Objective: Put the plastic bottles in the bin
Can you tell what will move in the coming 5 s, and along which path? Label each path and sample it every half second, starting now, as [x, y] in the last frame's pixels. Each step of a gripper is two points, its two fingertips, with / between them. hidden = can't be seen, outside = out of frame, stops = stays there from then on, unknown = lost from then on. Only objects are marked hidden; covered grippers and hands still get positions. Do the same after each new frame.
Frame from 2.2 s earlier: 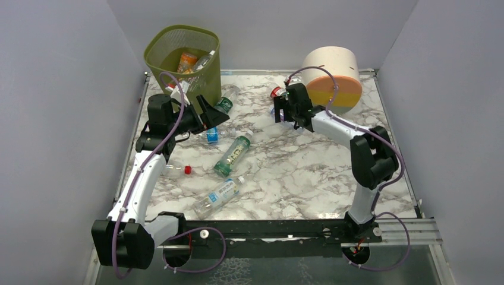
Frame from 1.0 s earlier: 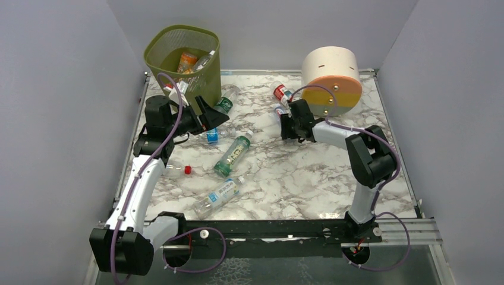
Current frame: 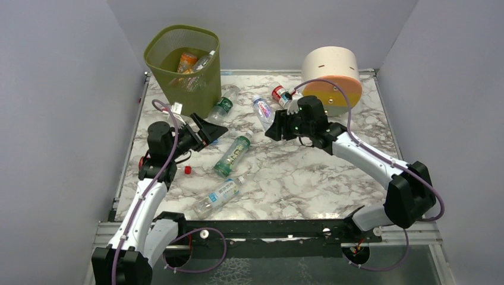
clear bottle with pink and blue label: [265, 114] [254, 117] [246, 122] [237, 127] [228, 138] [224, 138] [223, 135] [222, 134] [224, 121] [217, 83] [198, 31]
left gripper: [228, 129]/[194, 113] [225, 126]/[189, 115] [224, 125]/[188, 115] [223, 122]/[187, 113] [223, 120]/[187, 112] [222, 120]/[186, 112] [223, 119]/[188, 110] [225, 119]/[191, 108] [226, 103]/[193, 90] [216, 63]/[180, 51] [194, 10]/[155, 5]
right gripper: [265, 135]/[277, 124] [255, 139]/[268, 126] [249, 143]/[261, 129] [241, 150]/[253, 134] [232, 161]/[244, 142] [226, 157]/[239, 139] [224, 154]/[236, 133] [224, 153]/[235, 121] [234, 149]/[245, 118] [240, 148]/[251, 117] [243, 149]/[254, 118]

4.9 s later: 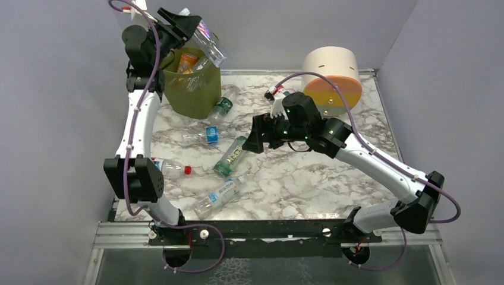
clear bottle with pink and blue label: [205, 38] [182, 28] [169, 38] [176, 64] [184, 81] stops
clear bottle with red label and red cap: [288, 99] [288, 99] [288, 99] [288, 99] [288, 99] [288, 99] [288, 99] [288, 99] [288, 100] [286, 104] [284, 109]
left gripper: [202, 17]/[161, 8] [176, 5]/[148, 3] [162, 14]/[150, 8] [164, 15]/[139, 3] [164, 21]/[124, 13] [183, 91]/[140, 85] [211, 125]/[179, 109] [237, 135]/[217, 110] stops
right gripper: [243, 148]/[254, 117] [244, 152]/[254, 121] [246, 158]/[254, 126] [246, 158]/[254, 127] [246, 158]/[254, 127] [250, 163]/[257, 133] [250, 135]/[256, 107] [262, 100]/[267, 75] [264, 106]/[261, 83] [267, 110]/[268, 91] [269, 114]/[276, 99]

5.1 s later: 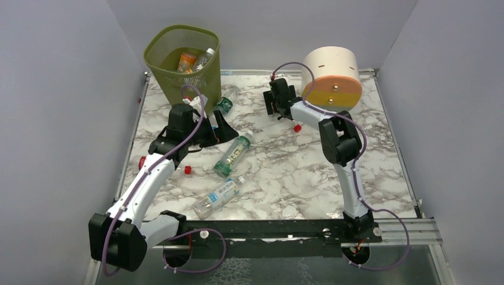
clear bottle with red label and red cap: [283, 109] [279, 122] [274, 134] [273, 142] [272, 149] [272, 154] [273, 154] [272, 153] [263, 149] [255, 146] [249, 144]
left gripper: [239, 135]/[218, 110] [239, 140]/[216, 115] [239, 144]/[215, 119] [238, 144]/[209, 121] [236, 144]/[204, 124] [234, 144]/[198, 127] [233, 143]/[196, 127] [235, 136]/[198, 121] [238, 125]/[201, 111] [243, 121]/[207, 107] [247, 122]/[212, 109]
right gripper: [269, 115]/[277, 101] [266, 124]/[274, 111] [263, 134]/[271, 121] [260, 140]/[270, 127] [256, 147]/[270, 133] [255, 152]/[270, 137] [257, 152]/[272, 137] [256, 151]/[272, 136] [246, 147]/[263, 132] [238, 145]/[255, 129] [232, 143]/[249, 126]

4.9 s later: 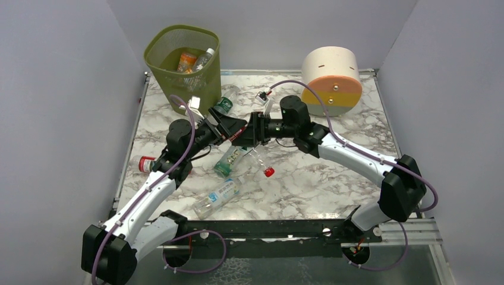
clear bottle with red label and red cap: [249, 144] [248, 144] [248, 136] [249, 127] [245, 116] [239, 103] [219, 80] [190, 51] [167, 39] [169, 37] [185, 46]
left gripper: [247, 122]/[212, 109] [247, 121]/[211, 109] [249, 112]/[215, 97] [251, 102]/[219, 86] [248, 90]/[216, 73] [240, 77]/[209, 60] [216, 54]/[181, 40] [182, 25]/[141, 15] [153, 12]/[111, 9] [156, 13]/[117, 11] [176, 15]/[142, 11]
right gripper: [232, 143]/[249, 126] [232, 143]/[249, 126] [244, 146]/[262, 124] [256, 149]/[274, 123] [263, 150]/[281, 122] [266, 150]/[284, 123] [266, 151]/[284, 123] [265, 152]/[284, 124] [264, 154]/[280, 125] stops

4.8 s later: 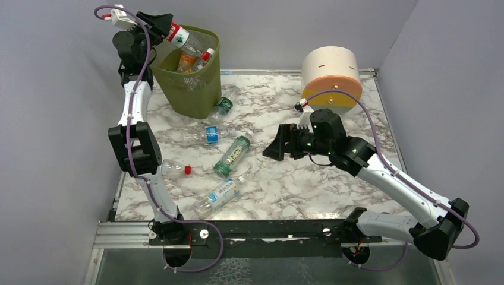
clear bottle with red label and red cap: [184, 39] [185, 55] [182, 56] [182, 56] [182, 56] [183, 56] [183, 60] stops
left gripper: [172, 15]/[139, 12] [171, 12]/[135, 8] [151, 19]/[106, 11] [167, 61]/[123, 49] [159, 30]/[113, 18] [173, 40]/[129, 27] [189, 38]/[152, 23] [200, 34]/[165, 16] [196, 46]/[157, 27] [204, 97]/[169, 79] [208, 120]/[174, 103]
right gripper: [262, 154]/[279, 125] [262, 155]/[278, 126] [261, 156]/[278, 127] [258, 157]/[273, 127] [256, 158]/[269, 128] [255, 158]/[267, 128] [255, 158]/[269, 128] [255, 157]/[267, 127] [246, 155]/[255, 126] [234, 149]/[243, 122] [228, 146]/[238, 121]

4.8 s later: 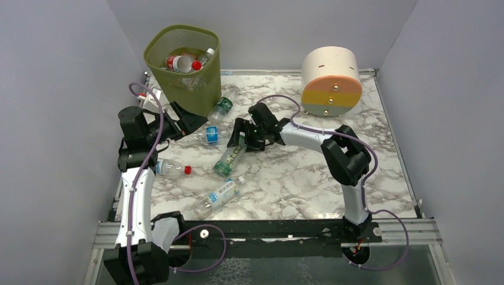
green tea bottle with white cap: [233, 154] [233, 155] [232, 155] [237, 146] [247, 142] [253, 144] [253, 146] [253, 147] [254, 145] [254, 142] [253, 128]
left gripper: [207, 119]/[174, 102] [208, 122]/[174, 104] [209, 125]/[175, 107] [210, 127]/[175, 110] [234, 136]/[206, 111] [255, 146]/[234, 117] [263, 151]/[246, 123] [264, 152]/[249, 125] [264, 151]/[249, 124] [264, 149]/[249, 123] [263, 135]/[246, 110]
right gripper: [228, 146]/[237, 120] [230, 145]/[239, 122] [231, 145]/[241, 124] [236, 135]/[248, 115] [245, 129]/[258, 110] [251, 131]/[263, 110] [252, 134]/[264, 111] [252, 134]/[264, 109] [254, 132]/[267, 103] [266, 126]/[283, 98] [278, 124]/[297, 99]

